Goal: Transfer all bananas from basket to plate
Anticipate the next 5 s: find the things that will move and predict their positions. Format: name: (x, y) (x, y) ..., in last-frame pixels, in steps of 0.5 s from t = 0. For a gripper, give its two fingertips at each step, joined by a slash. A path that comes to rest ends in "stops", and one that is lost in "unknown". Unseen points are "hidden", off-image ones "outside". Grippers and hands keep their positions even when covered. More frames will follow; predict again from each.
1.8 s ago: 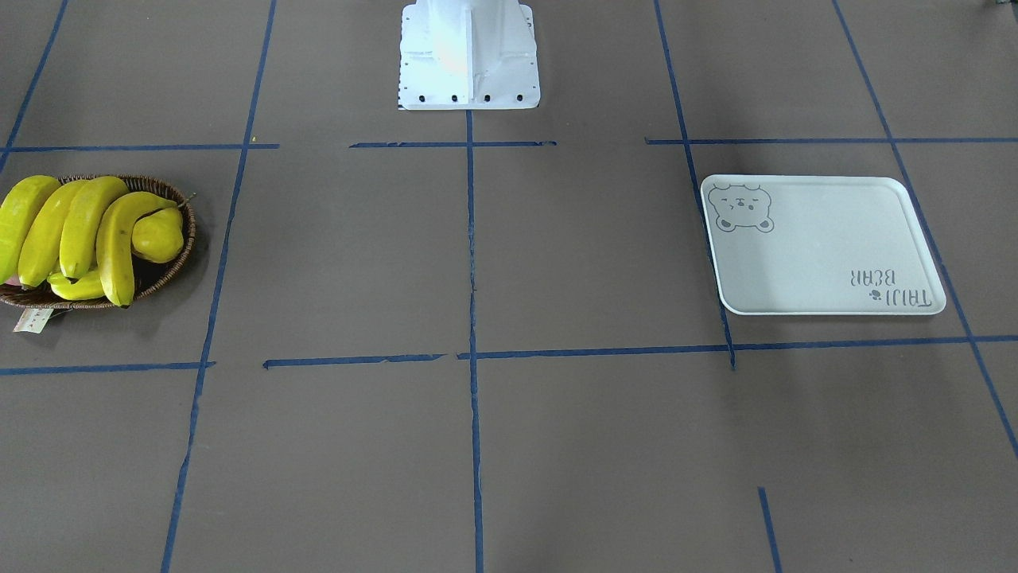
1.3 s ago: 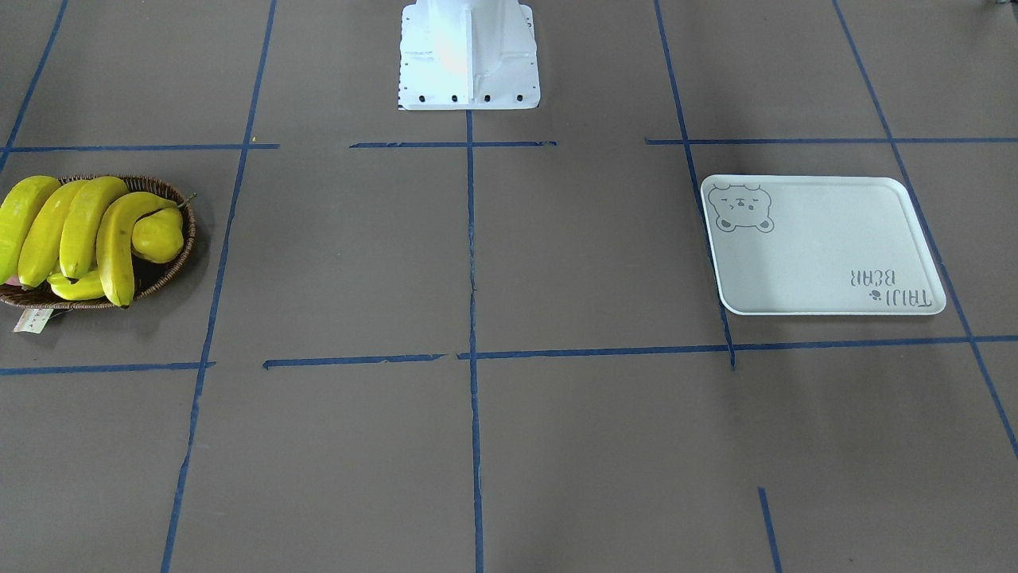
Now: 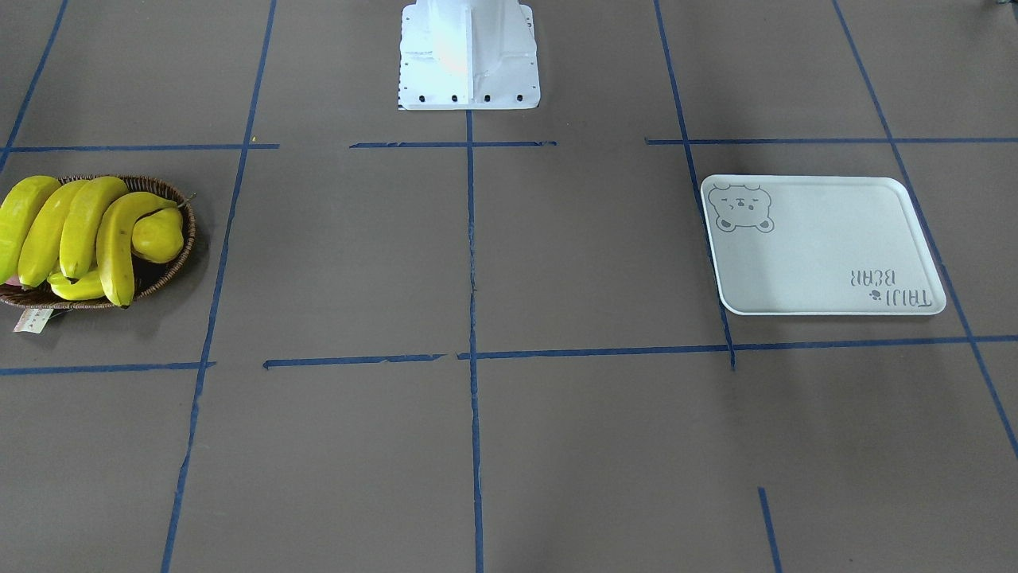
robot's right gripper: outside outside outside outside outside outside outside (4, 186)/outside (31, 192)/outside stops

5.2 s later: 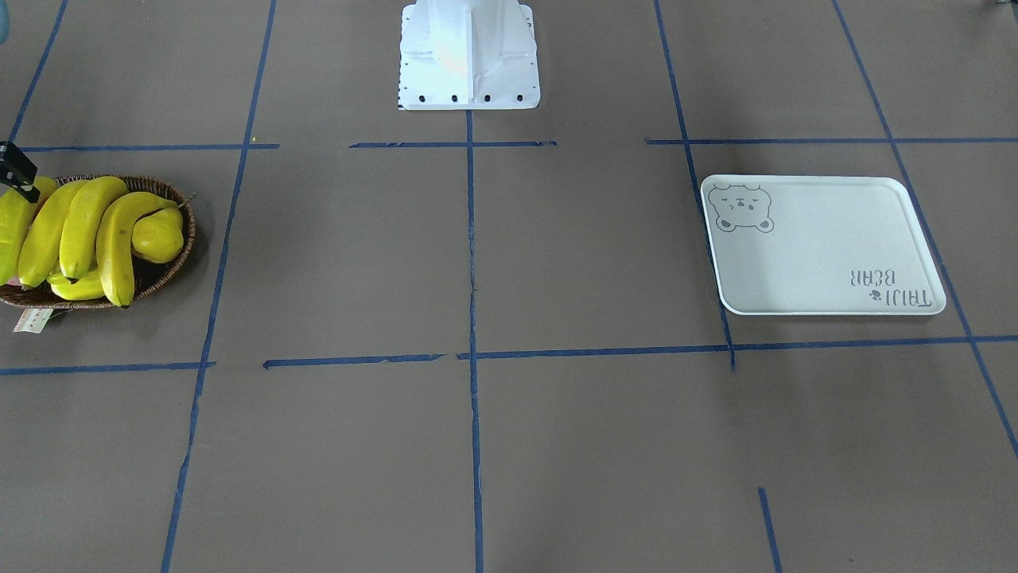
slender yellow banana: (14, 224) (10, 226) (5, 226) hidden hidden hidden (213, 189) (285, 177) (392, 149) (451, 115) (471, 105)
robot's left gripper: outside outside outside outside outside outside (968, 222)/(918, 223) (761, 229)/(719, 232) (628, 189)/(592, 184) (542, 149)/(505, 139) (507, 137)/(468, 125)
robot's right gripper: (35, 198)/outside (34, 200)/outside (27, 203)/(2, 204) (4, 190)/outside outside outside (157, 156)/(132, 164) (316, 152)/(292, 159) (415, 116)/(394, 125) (471, 81)/(451, 92) (488, 73)/(468, 85)

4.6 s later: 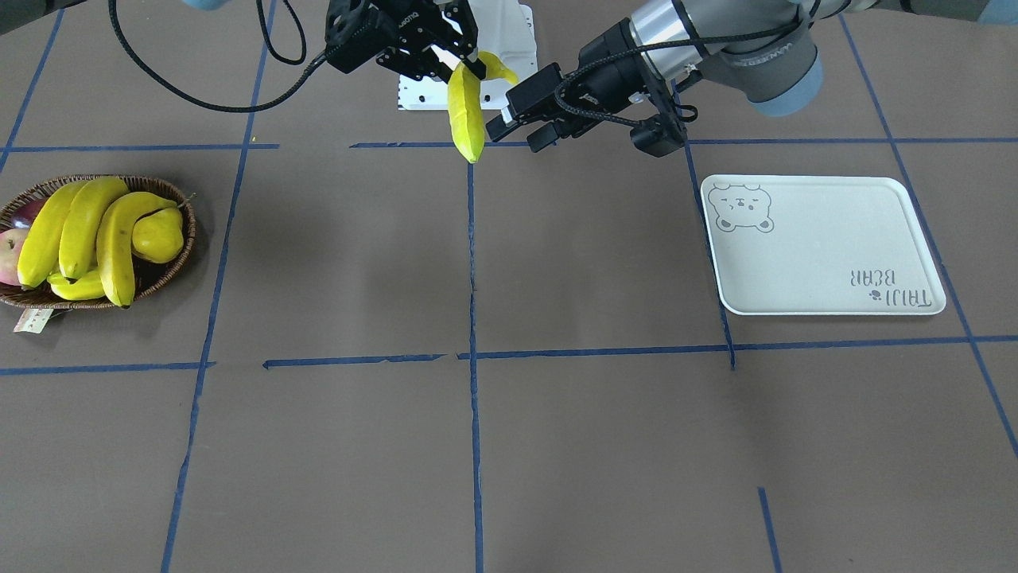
slender yellow banana: (469, 105) (471, 106) (473, 106) (472, 105) (475, 104) (591, 151) (707, 197) (786, 223) (831, 228) (876, 234) (881, 241)
robot's left gripper: (529, 146)/(492, 136) (501, 132)/(462, 120) (489, 127)/(455, 116) (480, 120)/(452, 110) (471, 119)/(457, 114) (494, 140)/(480, 136) (655, 222)/(640, 223) (840, 241)/(824, 244) (877, 250)/(861, 256) (886, 252)/(871, 258) (895, 260)/(879, 265)
robot's right gripper: (481, 75)/(460, 87) (489, 73)/(468, 85) (489, 72)/(469, 84) (489, 73)/(469, 84) (498, 59)/(456, 84) (491, 44)/(440, 76) (439, 76)/(387, 105) (395, 117)/(341, 139) (393, 126)/(338, 146) stops

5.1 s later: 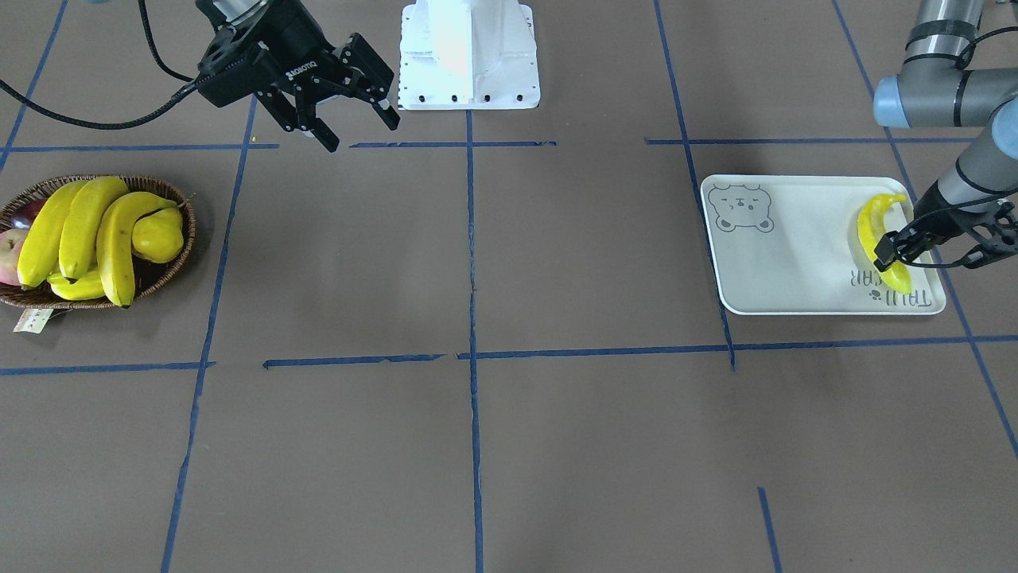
robot's left gripper: (901, 260)/(882, 267) (960, 255)/(916, 268) (956, 252)/(909, 259) (927, 245)/(880, 249) (893, 238)/(846, 242) stops
robot's right gripper: (395, 127)/(339, 147) (381, 134)/(325, 154) (279, 154)/(217, 168) (178, 155)/(110, 166) (143, 161)/(74, 170) (121, 174)/(57, 180) (114, 186)/(63, 190) (110, 192)/(65, 195) (107, 196)/(72, 198) (92, 197)/(67, 198) (56, 180)/(31, 181)

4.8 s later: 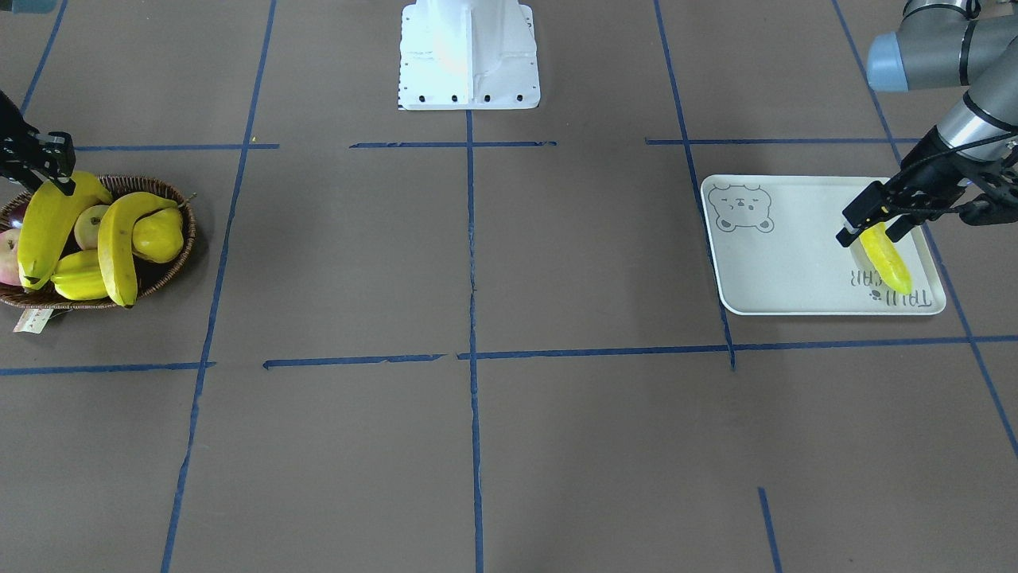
thick yellow banana: (51, 224) (113, 206) (175, 188) (258, 165) (364, 137) (449, 114) (451, 112) (452, 109) (485, 118) (569, 149) (653, 179)
robot's left gripper: (888, 239)/(841, 243) (885, 239)/(839, 243) (794, 245)/(752, 249) (641, 203)/(604, 204) (556, 158)/(516, 154) (511, 136)/(467, 127) (476, 124)/(431, 112) (461, 119)/(419, 107) (447, 118)/(428, 112) (461, 132)/(445, 128) (572, 194)/(558, 195)
robot's right gripper: (72, 190)/(46, 191) (51, 158)/(28, 162) (152, 151)/(131, 159) (289, 128)/(268, 137) (416, 98)/(397, 108) (459, 74)/(440, 86) (463, 69)/(444, 81) (464, 68)/(445, 80) (466, 58)/(441, 74) (467, 26)/(417, 64) (435, 37)/(385, 72)

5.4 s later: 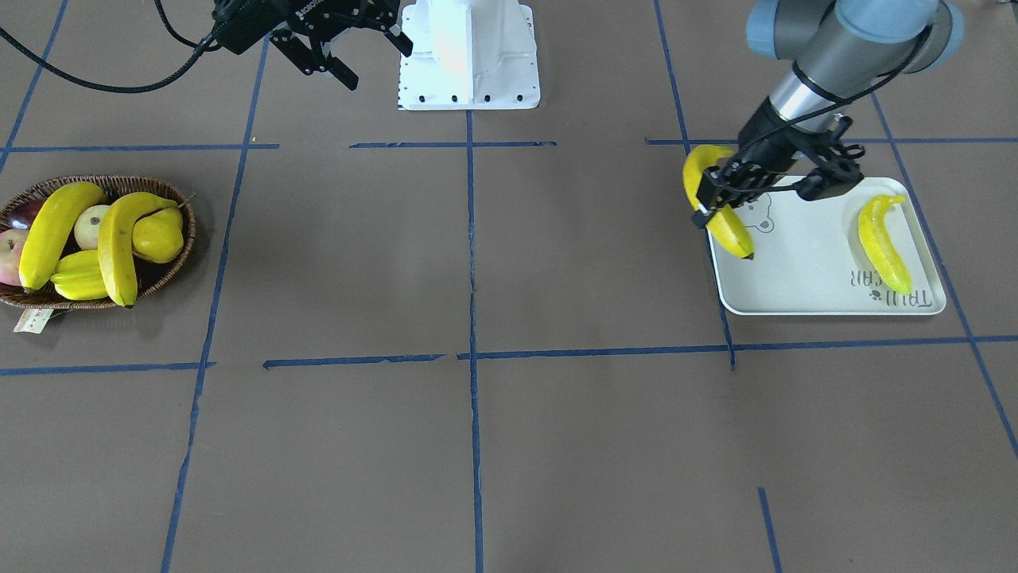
thick yellow banana: (713, 201) (790, 205) (822, 220) (844, 235) (852, 244) stops
robot's left gripper: (704, 221)/(690, 224) (796, 222)/(781, 227) (826, 242)/(811, 247) (849, 251)/(831, 256) (872, 250)/(822, 262) (875, 251)/(824, 262) (864, 249)/(814, 261) (855, 252)/(805, 265) stops
robot's right gripper: (409, 53)/(359, 84) (397, 68)/(347, 96) (394, 74)/(344, 100) (394, 75)/(344, 101) (381, 85)/(330, 109) (287, 125)/(227, 138) (190, 127)/(130, 142) (152, 155)/(97, 164) (150, 179)/(96, 183) (151, 195)/(98, 197) (155, 206)/(104, 209)

